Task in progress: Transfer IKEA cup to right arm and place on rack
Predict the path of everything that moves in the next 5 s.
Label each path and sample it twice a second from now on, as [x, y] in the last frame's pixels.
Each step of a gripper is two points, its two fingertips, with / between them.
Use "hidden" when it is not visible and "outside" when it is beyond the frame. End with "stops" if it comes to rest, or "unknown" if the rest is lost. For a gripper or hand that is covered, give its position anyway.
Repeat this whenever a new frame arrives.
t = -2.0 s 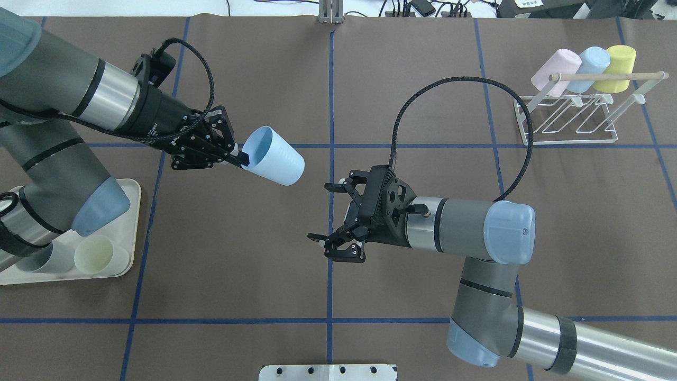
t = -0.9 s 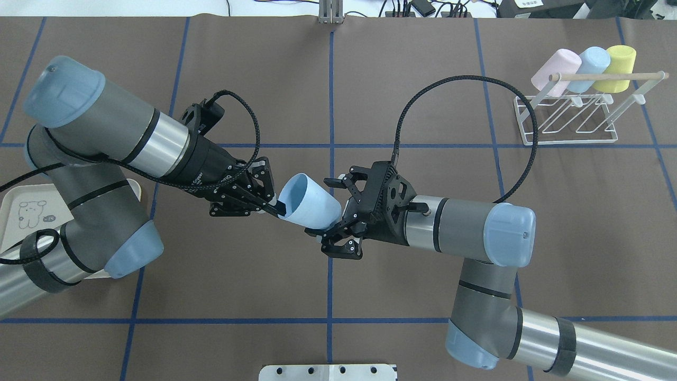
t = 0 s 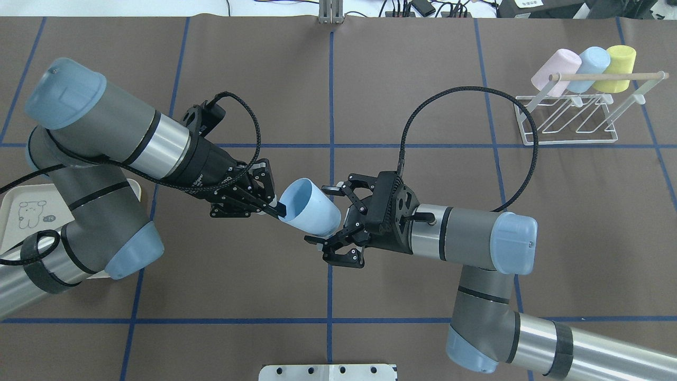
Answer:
light blue cup: [310, 207] [310, 207] [309, 208] [308, 208] [328, 191] [365, 161] [418, 133] [494, 99] [564, 69] [606, 66] [643, 64]
robot's left gripper: [282, 212]/[282, 211] [282, 212]/[283, 211] [282, 212]/[282, 211] [275, 215]/[288, 206] [244, 198]/[278, 171] [217, 167]/[254, 147] [153, 140]/[195, 135] [116, 136]/[159, 135] stops
robot's right gripper: [307, 237]/[323, 192] [306, 242]/[321, 197] [305, 238]/[318, 200] [304, 235]/[316, 202] [321, 221]/[333, 189] [369, 179]/[380, 149] [434, 148]/[440, 115] [530, 105]/[522, 71] [617, 68]/[591, 43] outside/[646, 43] outside/[646, 43]

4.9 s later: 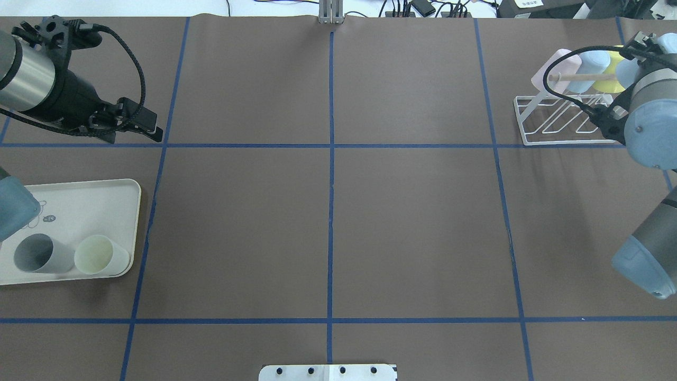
light blue cup: [643, 64] [640, 69] [638, 74] [634, 78] [631, 81] [626, 84] [612, 96] [596, 111] hidden hidden hidden
robot's left gripper: [115, 137]/[158, 136] [116, 137]/[159, 136] [116, 137]/[159, 136] [115, 138]/[158, 136] [115, 138]/[159, 137] [116, 138]/[159, 137] [116, 138]/[159, 137] [116, 138]/[159, 136] [77, 141]/[119, 149] [30, 152]/[73, 164] outside/[39, 193]
robot's right gripper: outside/[649, 42] [661, 74]/[630, 56] [655, 81]/[625, 63] [651, 84]/[621, 67] [647, 86]/[617, 70] [643, 87]/[613, 71] [645, 90]/[611, 72] [641, 89]/[605, 69] [598, 87]/[570, 60] [539, 120]/[538, 80] [488, 135]/[507, 98]

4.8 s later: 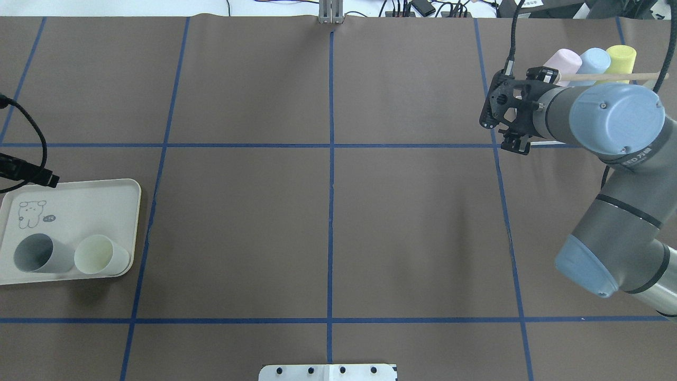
grey cup: [44, 255] [44, 255] [44, 255] [45, 255] [46, 255] [47, 257] [45, 255] [49, 220] [63, 177] [91, 145] [156, 143]
robot's left gripper: [12, 167]/[54, 180] outside/[30, 209] outside/[33, 235] outside/[25, 247] [20, 252]/[31, 256] [25, 255]/[30, 257] [24, 250]/[25, 251] outside [1, 164]/[2, 164] [53, 149]/[54, 149] [109, 146]/[109, 146]
robot's right gripper: [506, 131]/[518, 91] [467, 136]/[494, 104] [450, 150]/[480, 118] [449, 152]/[479, 121] [449, 154]/[479, 123] [450, 154]/[479, 123] [447, 157]/[476, 125] [435, 161]/[464, 129] [417, 169]/[442, 137] [386, 183]/[409, 151] [348, 208]/[368, 173]

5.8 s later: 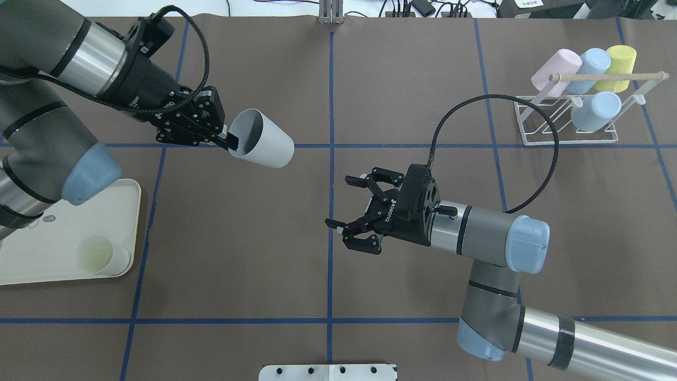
grey cup: [261, 139] [295, 172] [318, 190] [327, 195] [330, 196] [330, 195] [329, 193] [341, 185] [375, 158] [415, 139] [444, 122]
robot's left gripper: [238, 147]/[239, 146] [276, 183]/[277, 183] [294, 193]/[295, 193] [302, 198]/[303, 197] [304, 201]/[305, 201] [304, 202]/[305, 201] [302, 199]/[306, 198] [269, 176]/[302, 162] [229, 151]/[263, 134] [165, 121]/[204, 115] [37, 106]/[81, 116]
robot's right gripper: [328, 221]/[346, 182] [330, 223]/[347, 182] [328, 224]/[345, 181] [327, 223]/[344, 181] [326, 222]/[343, 181] [326, 218]/[339, 185] [326, 218]/[339, 187] [337, 210]/[349, 181] [373, 181]/[385, 153] [420, 157]/[427, 126] [481, 121]/[479, 87]

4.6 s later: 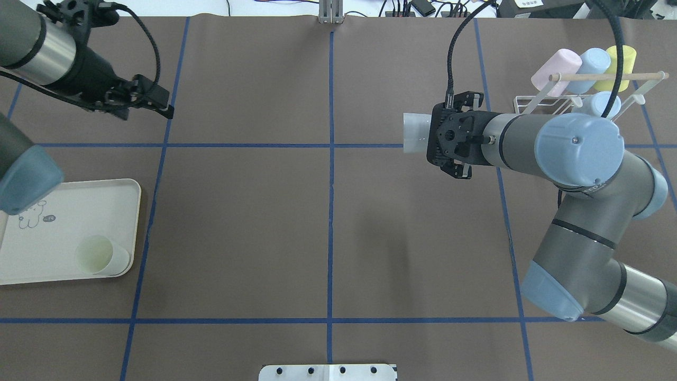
grey cup: [426, 133] [457, 112] [518, 72] [557, 70] [577, 73] [577, 76] [578, 80] [582, 84] [583, 88] [584, 93] [582, 96]
robot's left gripper: [127, 115]/[168, 114] [15, 103]/[60, 115] [2, 102]/[48, 115] [3, 104]/[49, 115] [5, 105]/[51, 116] stops
robot's right gripper: [436, 150]/[441, 117] [504, 103]/[497, 69] [557, 68]/[534, 41] [587, 73]/[558, 52] [601, 78]/[571, 58] [601, 76]/[571, 58] [607, 75]/[579, 57] [611, 78]/[585, 60] [614, 83]/[587, 65] [614, 87]/[588, 70] [614, 90]/[587, 73]

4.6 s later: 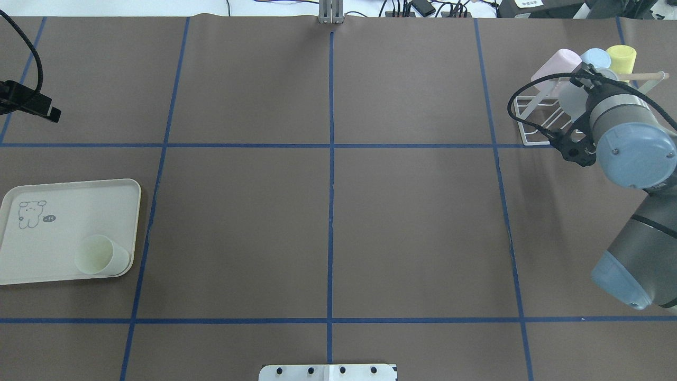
grey cup: [584, 94] [581, 97] [579, 99] [578, 99] [578, 99] hidden hidden hidden hidden [571, 112] [571, 112]
robot's left gripper: [9, 107]/[55, 116] [9, 107]/[55, 116] [9, 108]/[56, 116] [10, 108]/[56, 117] [10, 108]/[56, 117] [10, 108]/[56, 117] [9, 107]/[55, 116] [4, 122]/[49, 133] [26, 174]/[67, 182] [44, 222]/[85, 228] [50, 241]/[89, 245]
robot's right gripper: [614, 89]/[588, 71] [613, 91]/[586, 74] [607, 94]/[581, 77] [606, 96]/[580, 79] [604, 96]/[578, 80] [605, 98]/[575, 78] [579, 101]/[552, 75] [526, 125]/[524, 86] [482, 141]/[503, 101] [467, 148]/[493, 111] [466, 150]/[491, 113]

